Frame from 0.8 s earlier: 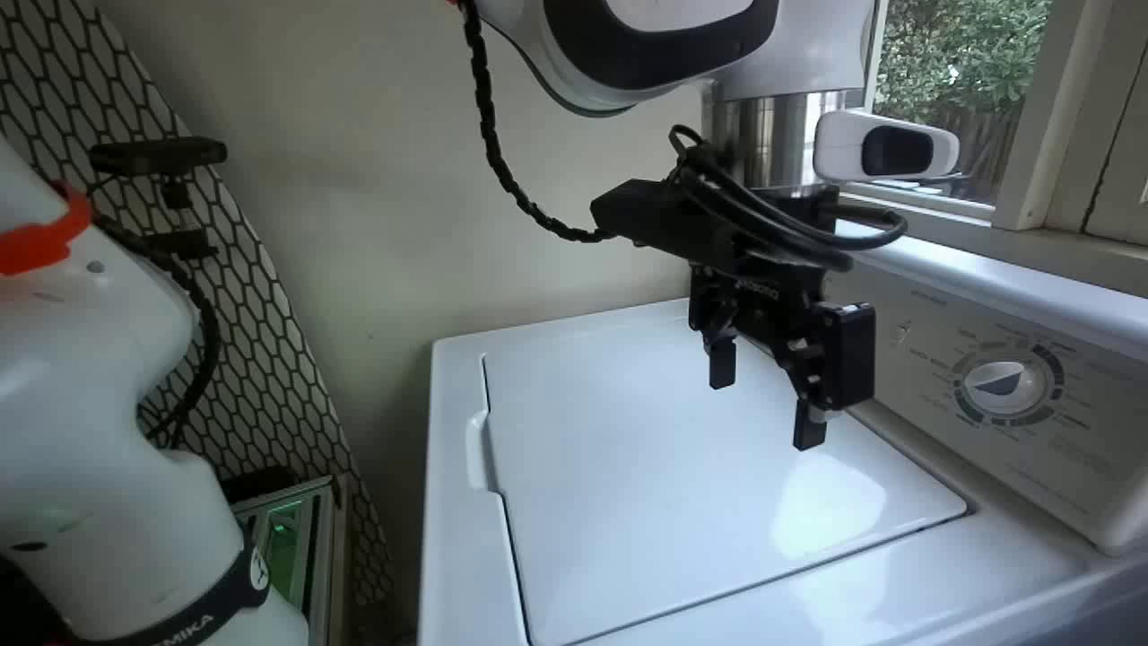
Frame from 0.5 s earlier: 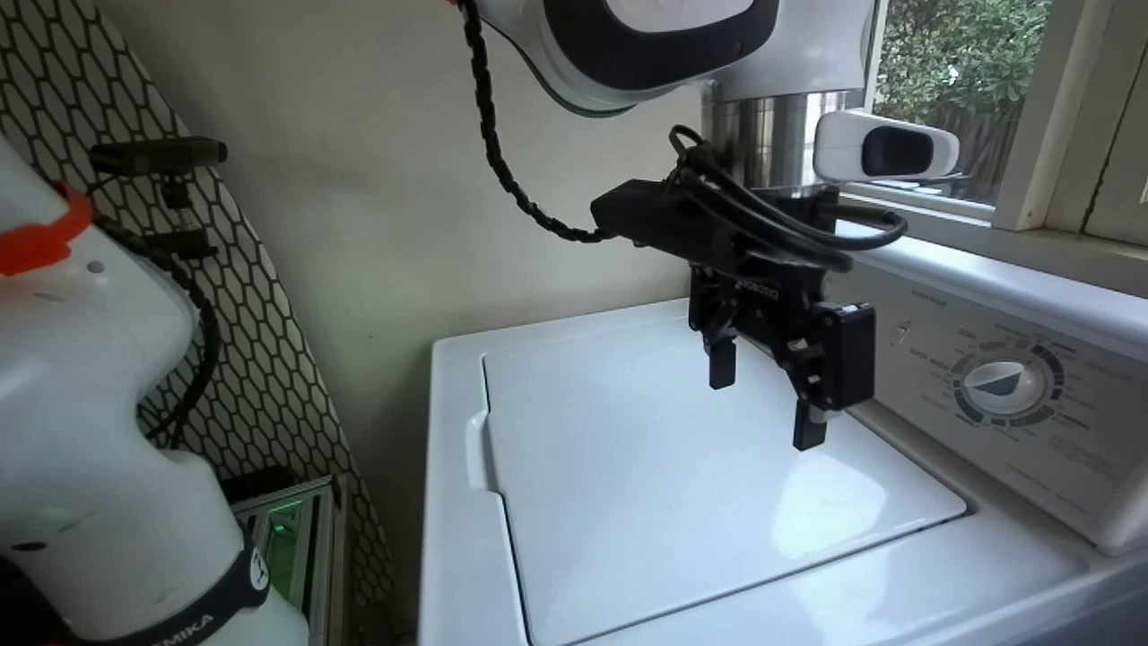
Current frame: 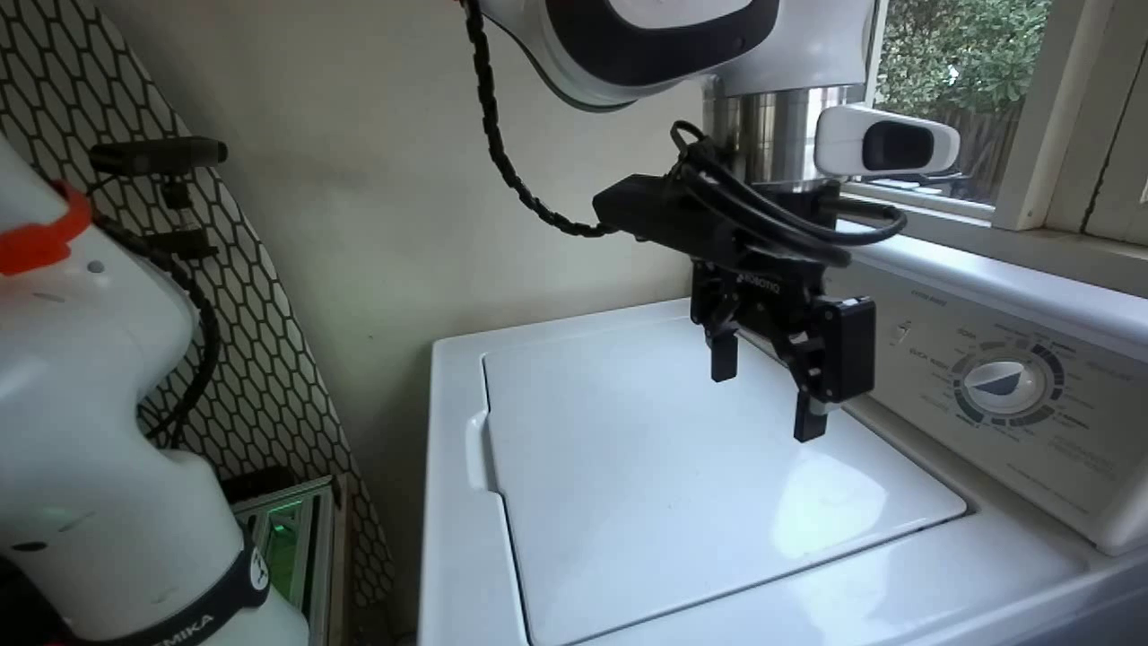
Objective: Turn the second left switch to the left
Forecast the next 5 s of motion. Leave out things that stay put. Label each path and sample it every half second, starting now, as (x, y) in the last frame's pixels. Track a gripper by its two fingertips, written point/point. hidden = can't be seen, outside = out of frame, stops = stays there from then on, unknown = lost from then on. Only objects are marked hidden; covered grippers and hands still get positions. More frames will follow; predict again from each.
gripper: (807, 436)/(726, 383) (791, 302)/(734, 259) (800, 277)/(775, 227) (809, 291)/(788, 241) (782, 265)/(766, 215) (755, 267)/(756, 217) (764, 284)/(773, 234) (769, 286)/(782, 235) (775, 305)/(793, 255) (785, 298)/(799, 262) (791, 291)/(798, 274)

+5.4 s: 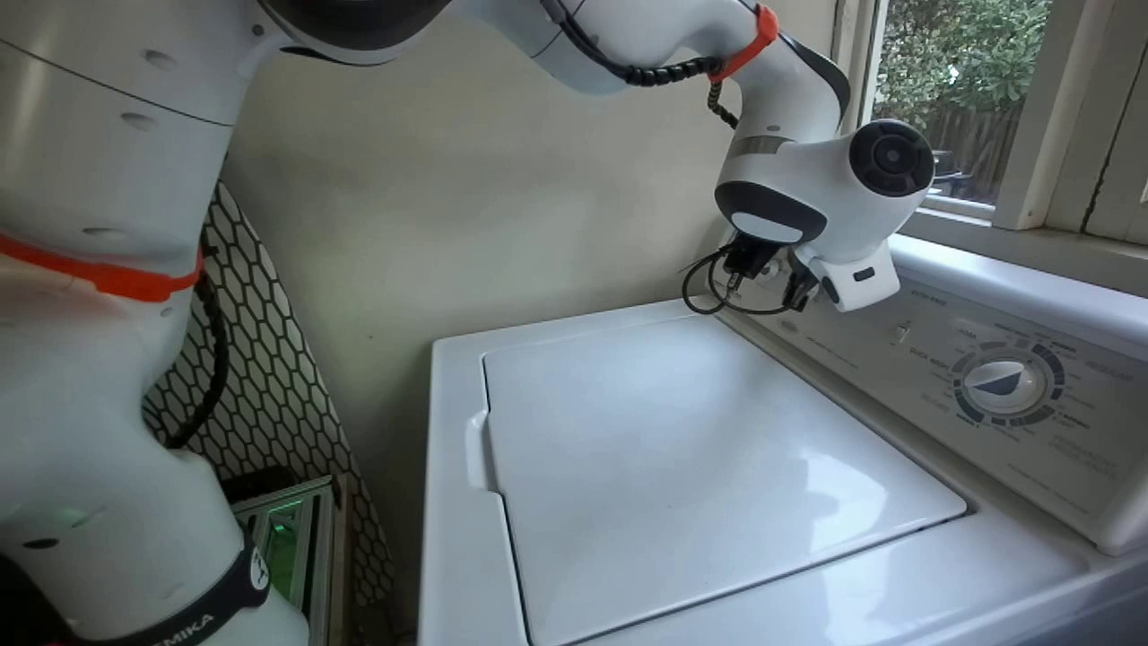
gripper: (791, 294)/(795, 283) (793, 291)/(796, 283) (794, 291)/(795, 285) (797, 291)/(796, 285) (800, 290)/(797, 286) (802, 289)/(799, 286) (804, 288)/(800, 286) (807, 288)/(801, 287) (825, 257)/(789, 265) (780, 218)/(719, 225) (714, 230)/(666, 216)

